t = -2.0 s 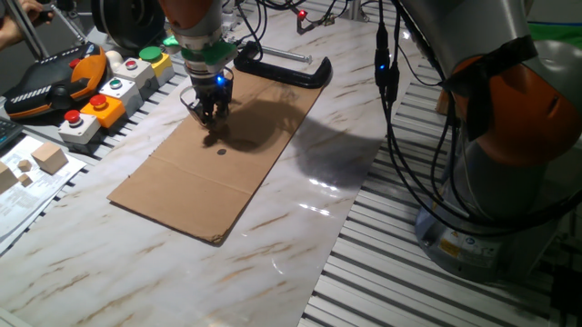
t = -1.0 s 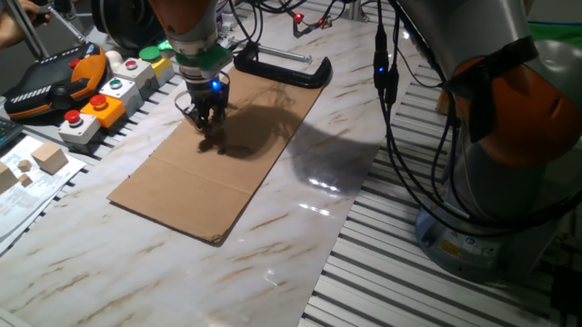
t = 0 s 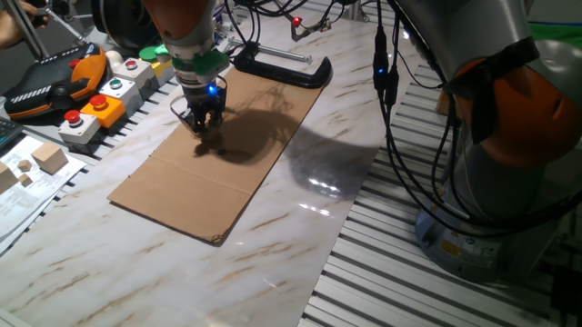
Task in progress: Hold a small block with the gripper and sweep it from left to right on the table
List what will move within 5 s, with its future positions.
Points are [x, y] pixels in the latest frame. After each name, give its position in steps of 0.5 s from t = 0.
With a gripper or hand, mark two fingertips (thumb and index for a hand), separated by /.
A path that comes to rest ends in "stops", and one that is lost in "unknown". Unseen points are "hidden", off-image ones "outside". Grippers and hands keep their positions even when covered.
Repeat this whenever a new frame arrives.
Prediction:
human hand: [36, 16]/[49, 17] [36, 16]/[49, 17] [36, 16]/[48, 17] [36, 17]/[46, 19] [34, 18]/[43, 22] [33, 19]/[40, 25] stops

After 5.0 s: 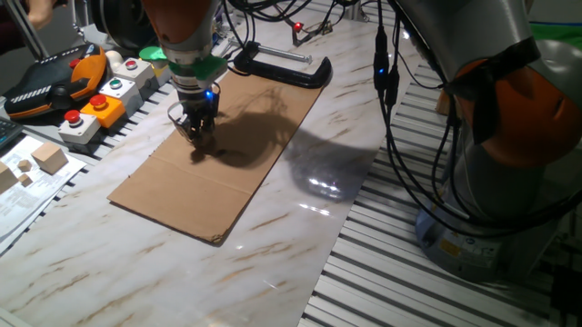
small wooden block: [203, 134] [201, 136] [199, 139] [198, 141] [196, 142] [194, 144] [192, 145] [190, 148] [188, 150] [186, 151] [185, 153]
human hand: [33, 19]/[39, 25] outside outside outside outside outside outside outside outside outside [35, 12]/[47, 7]
gripper: [198, 142]/[206, 135] [197, 144]/[205, 137] [195, 146]/[203, 139] [194, 148]/[201, 141] [191, 149]/[199, 142] [189, 150]/[197, 143] [188, 152]/[196, 145] [186, 154]/[194, 147] [184, 156]/[192, 149] stops

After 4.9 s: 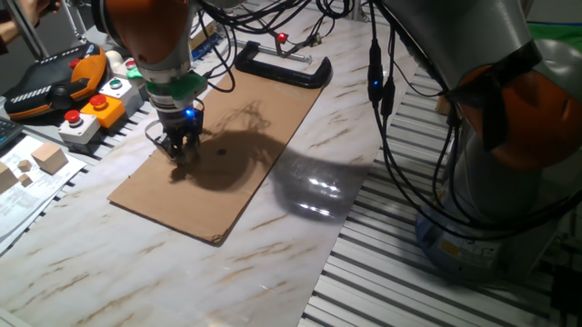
small wooden block: [185, 153] [183, 155] [182, 156] [180, 158] [178, 160] [176, 162] [176, 163] [173, 166] [172, 168] [170, 170] [168, 171]
gripper: [181, 159]/[190, 152] [179, 160]/[188, 153] [176, 163]/[185, 156] [175, 165]/[184, 158] [173, 167]/[183, 159] [172, 169]/[181, 161] [171, 170]/[180, 162] [168, 172]/[178, 164] [166, 174]/[176, 166] stops

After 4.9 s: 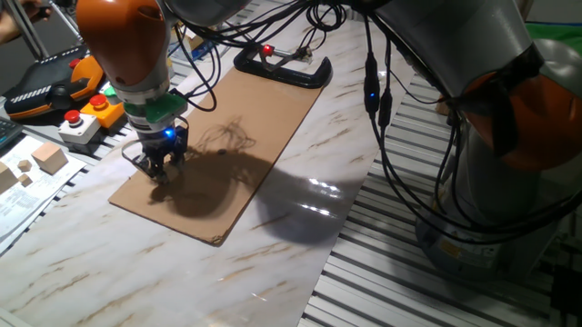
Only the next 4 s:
gripper: [164, 177]/[174, 169] [162, 179]/[172, 171] [159, 181]/[169, 173] [157, 183]/[167, 175] [154, 184]/[169, 173] [146, 180]/[172, 161] [151, 158]/[175, 142] [167, 131]/[179, 122] [188, 118]/[188, 118]

